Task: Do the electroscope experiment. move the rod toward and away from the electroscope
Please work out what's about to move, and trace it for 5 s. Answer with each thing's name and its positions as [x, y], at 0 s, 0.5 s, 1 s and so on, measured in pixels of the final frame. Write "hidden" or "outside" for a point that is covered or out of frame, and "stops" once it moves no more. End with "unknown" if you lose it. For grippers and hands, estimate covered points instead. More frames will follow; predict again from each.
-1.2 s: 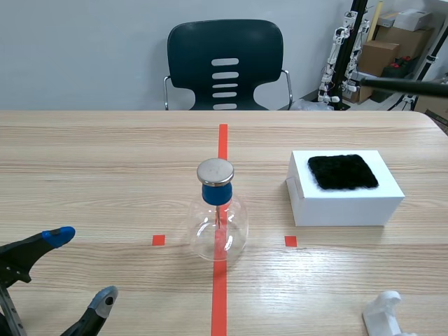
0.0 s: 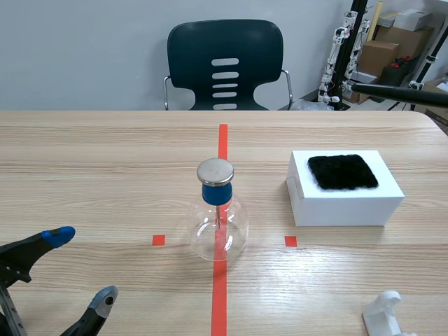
black rod: [409, 95] [365, 103] [320, 110] [331, 92] [356, 67] [386, 84] [406, 93] stops

